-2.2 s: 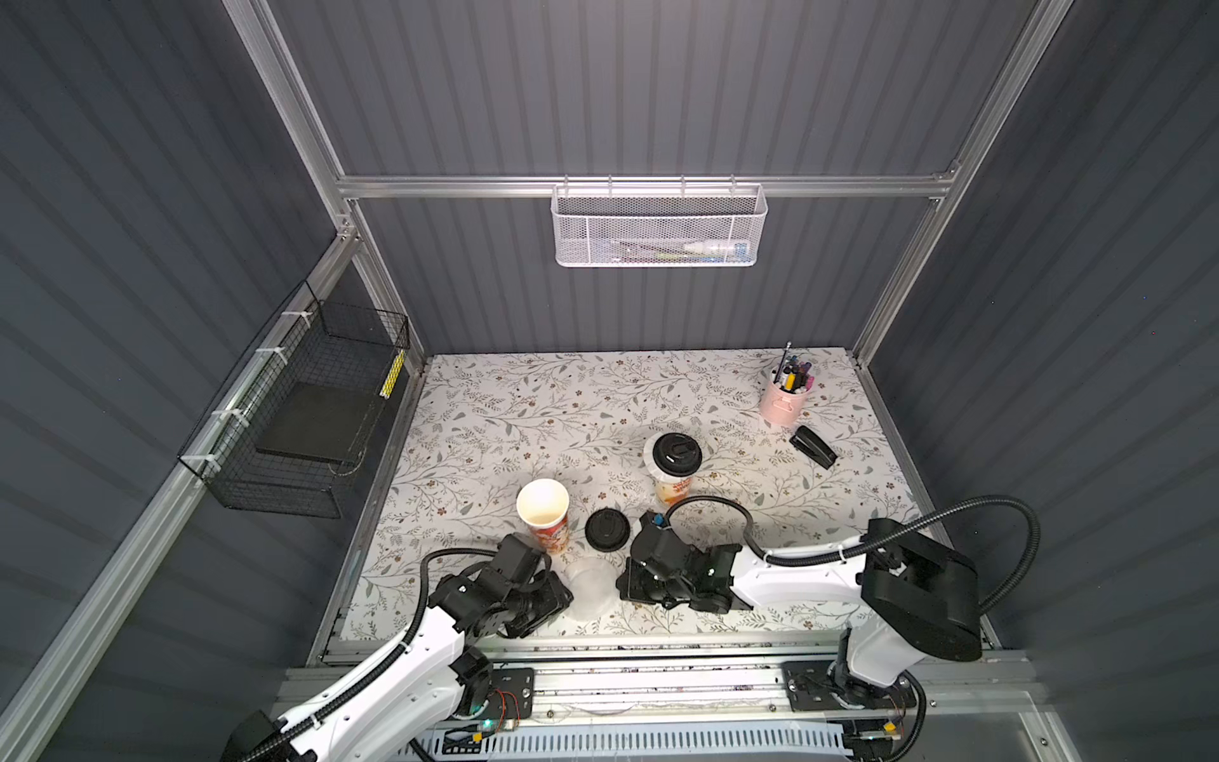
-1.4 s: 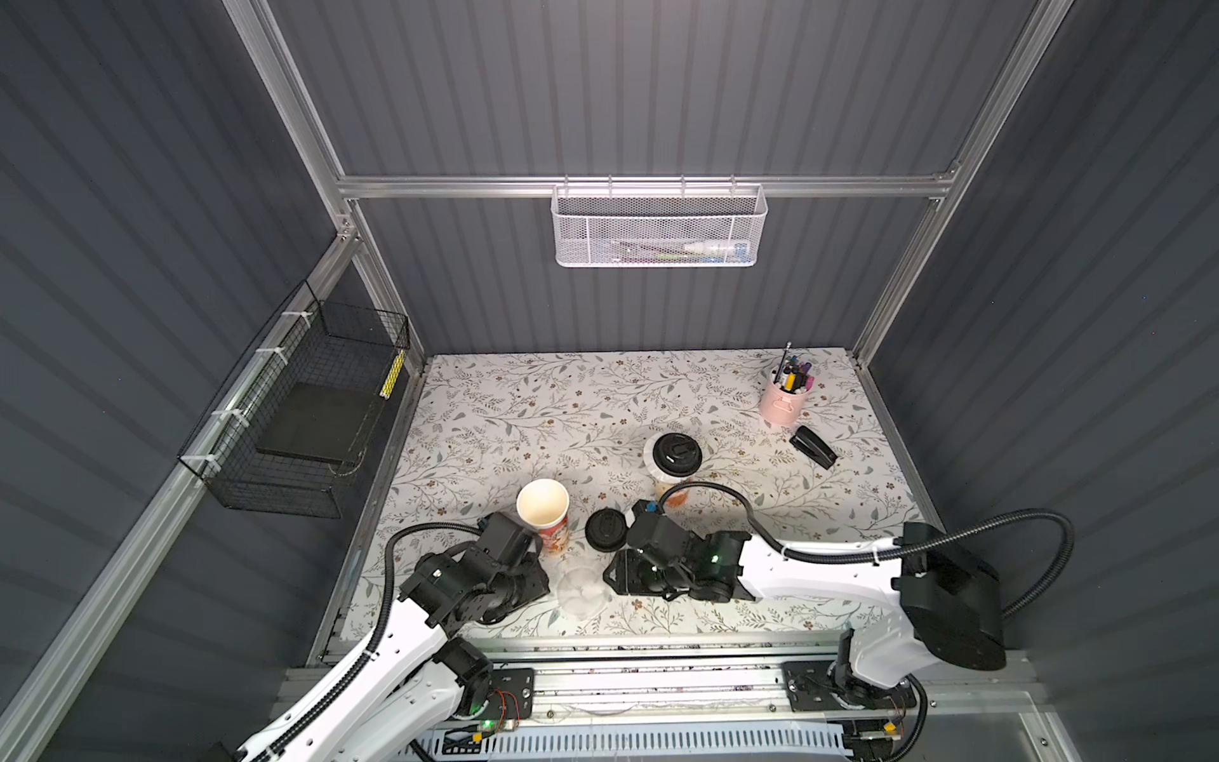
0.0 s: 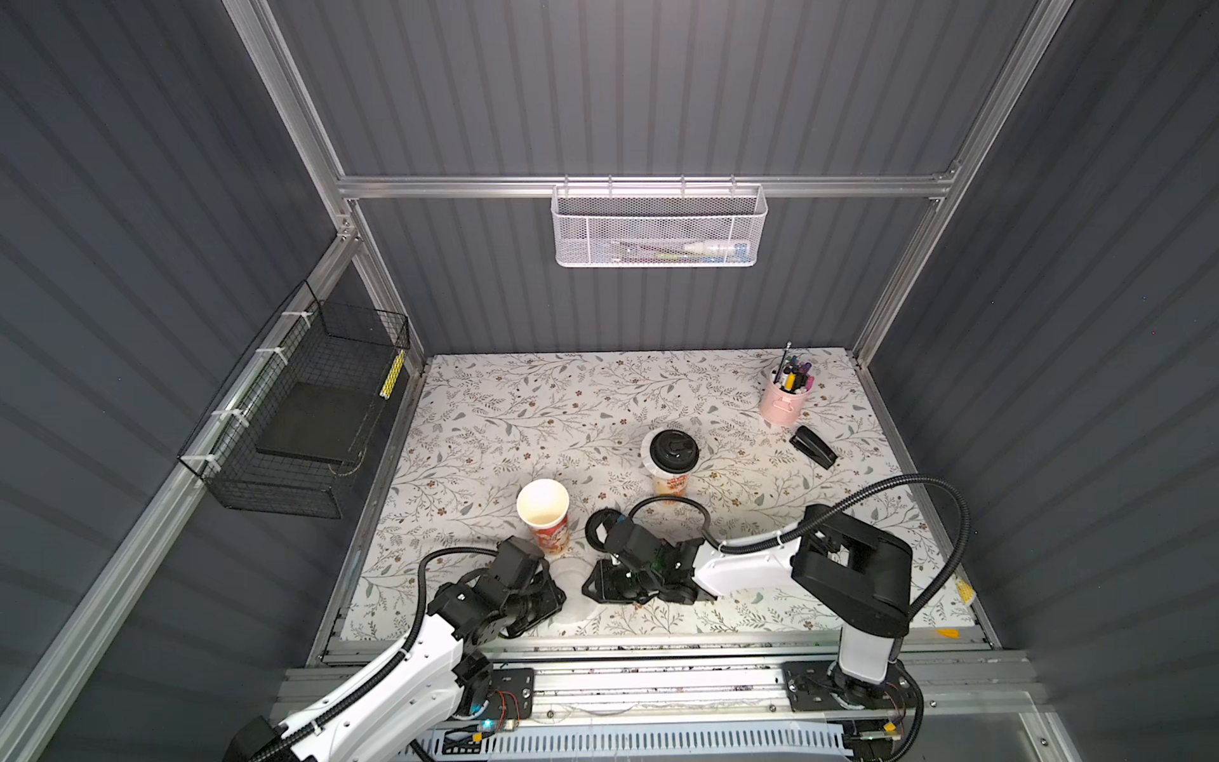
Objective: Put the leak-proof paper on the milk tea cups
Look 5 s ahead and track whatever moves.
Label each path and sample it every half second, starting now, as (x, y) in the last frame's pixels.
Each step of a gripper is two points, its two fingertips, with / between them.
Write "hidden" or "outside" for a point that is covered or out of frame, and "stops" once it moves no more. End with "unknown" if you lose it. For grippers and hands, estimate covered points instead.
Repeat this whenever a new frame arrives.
translucent round leak-proof paper: (573, 589) (581, 566) (589, 544) (581, 526) (562, 510) (543, 493) stops
robot's left gripper: (553, 606)/(564, 599) (526, 618)/(554, 598) (484, 544)/(534, 513) (475, 475)/(529, 449) (469, 479)/(505, 441) (492, 511)/(519, 479) (500, 522)/(524, 493) (501, 522)/(524, 494) (489, 509)/(516, 478) (481, 513)/(510, 481) (480, 514)/(510, 482)
robot's right gripper: (582, 591)/(591, 591) (595, 581)/(596, 581) (615, 563)/(616, 563) (608, 495)/(609, 495) (563, 503)/(563, 503) (565, 492)/(566, 492) (567, 496)/(573, 497) (561, 493)/(573, 495) (584, 493)/(613, 486) (603, 548)/(633, 526) (596, 542)/(629, 521)

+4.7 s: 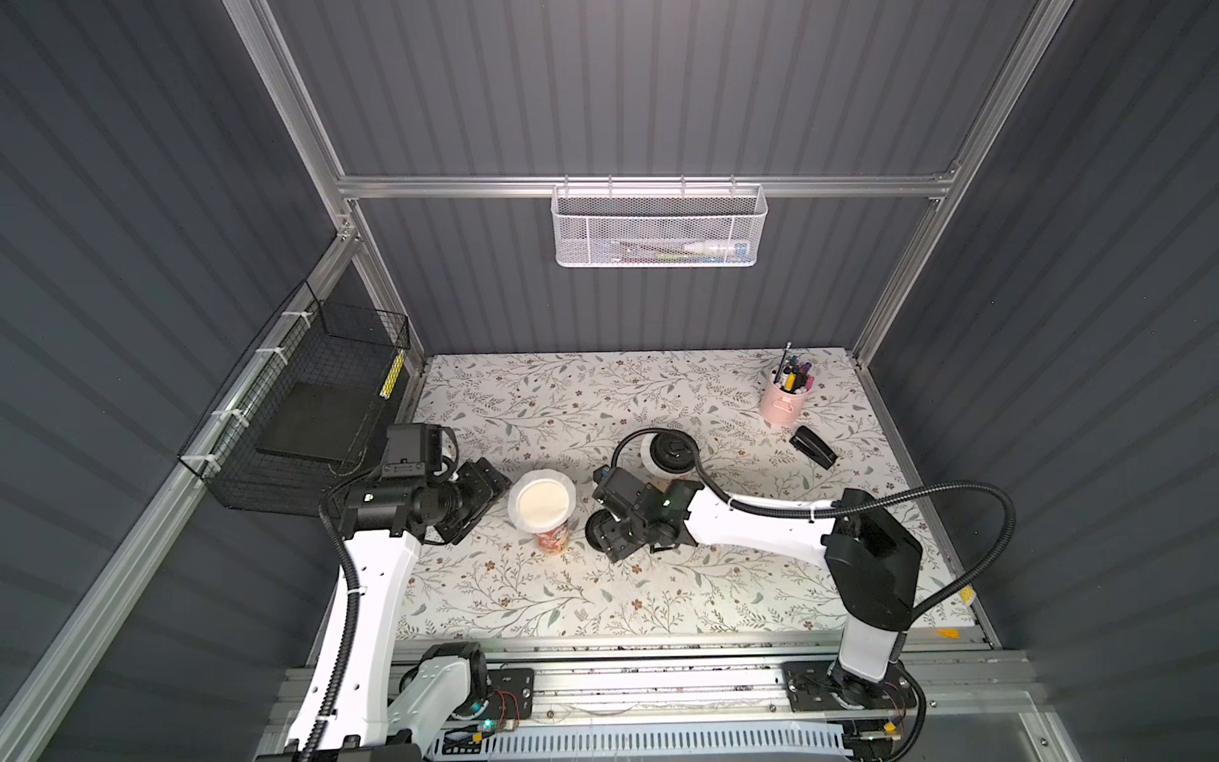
black plastic cup lid: (608, 530) (608, 530) (608, 530) (608, 530) (608, 530) (609, 522) (606, 496) (591, 479) (552, 486) (542, 494) (540, 499)
robot's right gripper: (601, 543)/(632, 522) (595, 539)/(628, 520) (590, 535)/(624, 517) (592, 539)/(624, 521) (592, 537)/(623, 521) (597, 533)/(626, 518) (617, 521)/(649, 505) (572, 485)/(604, 464) (537, 498)/(567, 474) (531, 508)/(559, 481) (531, 517)/(560, 486)

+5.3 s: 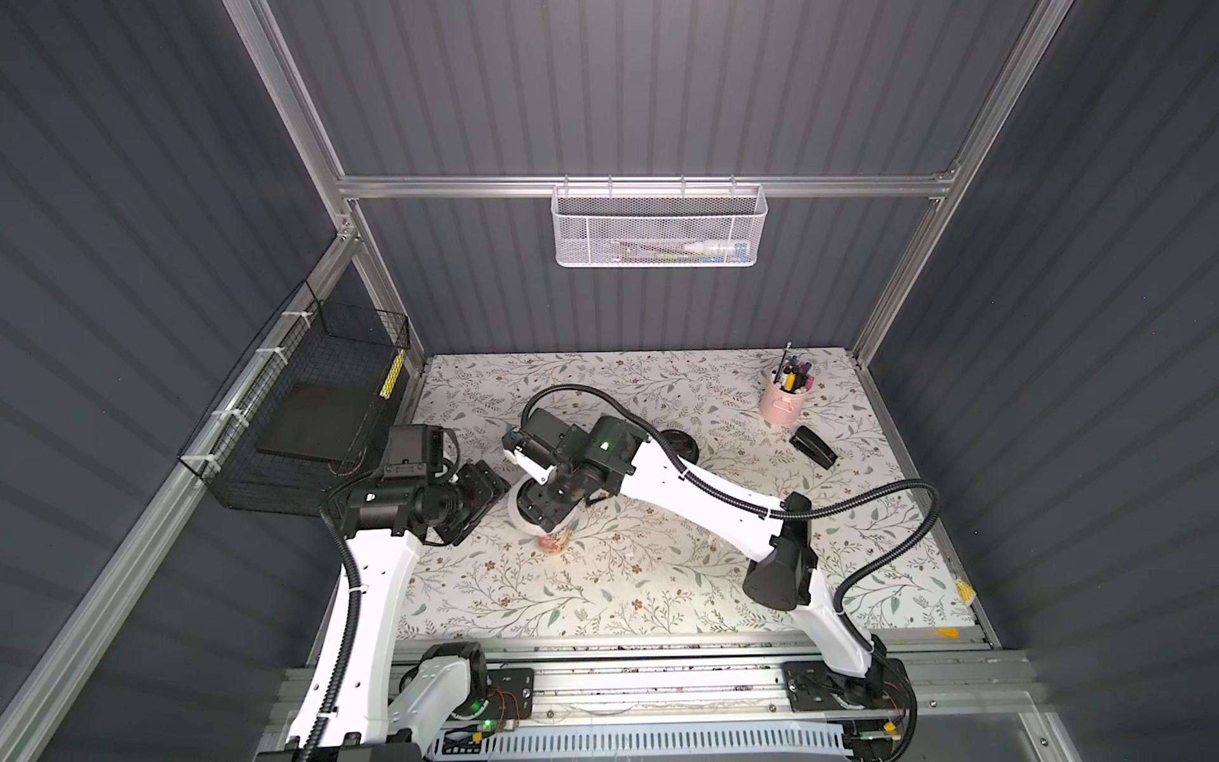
robot's left gripper: (480, 516)/(508, 485) (483, 528)/(511, 497) (490, 534)/(515, 506) (501, 532)/(520, 509) (498, 532)/(518, 508) (483, 512)/(513, 482) (507, 524)/(532, 497) (513, 523)/(534, 500) stops
robot's right gripper: (529, 517)/(559, 486) (523, 517)/(552, 486) (523, 518)/(552, 487) (524, 518)/(552, 488) (524, 519)/(552, 489) (524, 521)/(550, 490) (524, 523)/(549, 491) (526, 522)/(550, 489) (527, 521)/(553, 487) (527, 498)/(557, 468) (567, 511)/(594, 504)

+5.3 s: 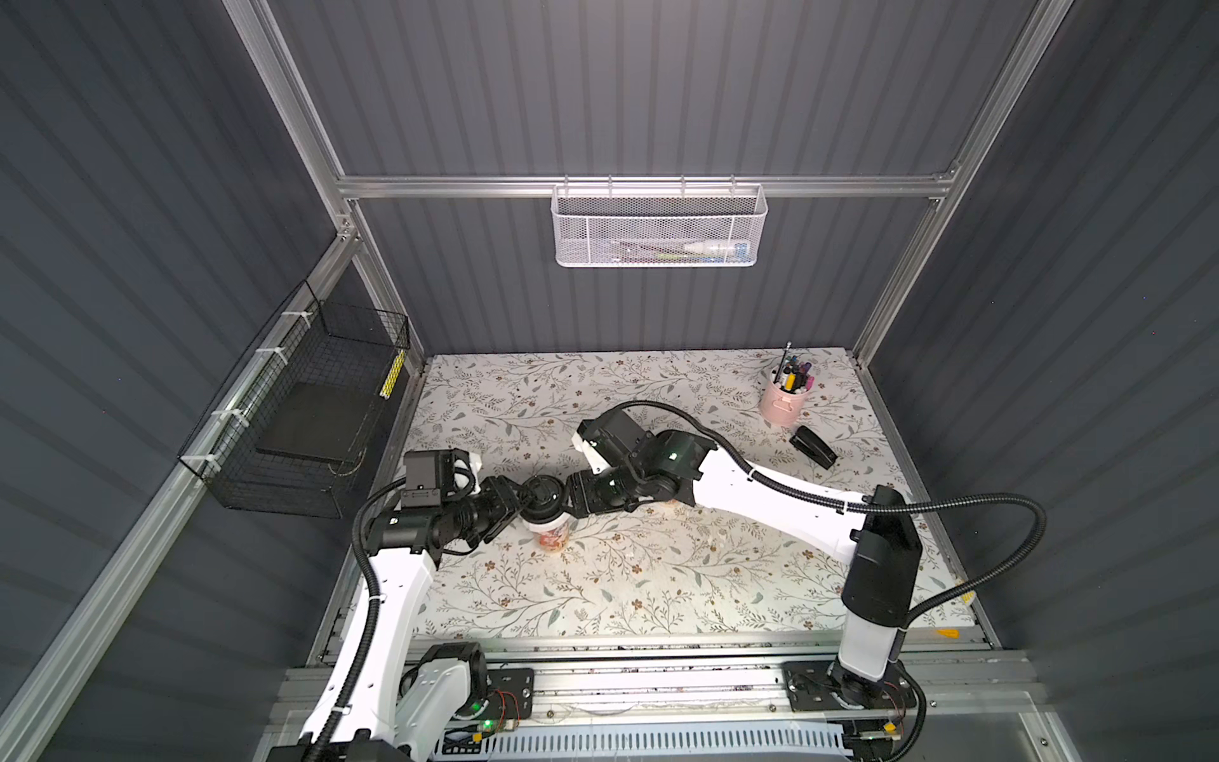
robot's right gripper: (559, 508)/(586, 503) (557, 511)/(583, 508) (559, 512)/(583, 511) (559, 514)/(582, 513) (554, 506)/(580, 502) (559, 471)/(576, 472) (558, 480)/(572, 482) (554, 480)/(567, 483) (550, 481)/(562, 483) (551, 482)/(565, 484) (562, 487)/(586, 486)

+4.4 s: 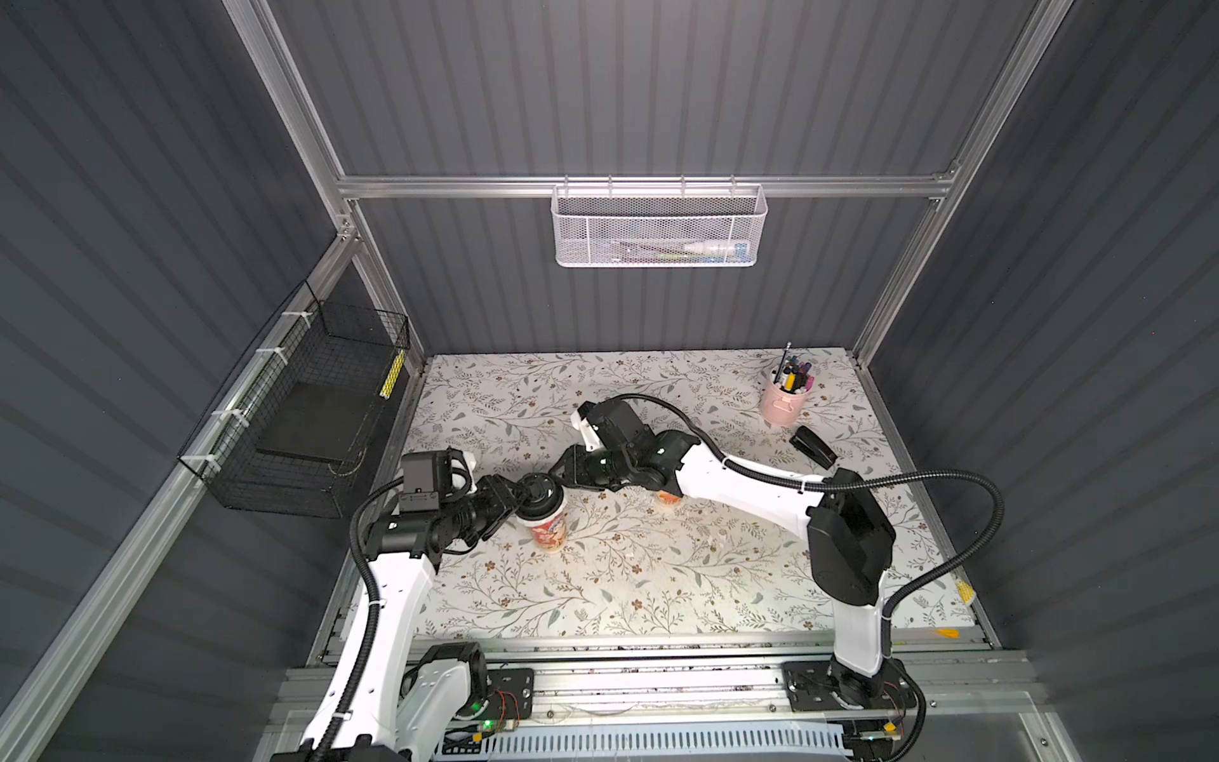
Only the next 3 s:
robot's left gripper: (513, 513)/(529, 496) (513, 516)/(531, 496) (502, 525)/(529, 497) (480, 499)/(513, 469) (416, 525)/(462, 497) (435, 509)/(482, 494) (459, 481)/(503, 473)
robot's right gripper: (550, 483)/(563, 484) (561, 489)/(585, 489) (575, 484)/(600, 482) (600, 479)/(626, 476) (800, 486)/(842, 496) (799, 484)/(842, 491) (794, 458)/(837, 463)

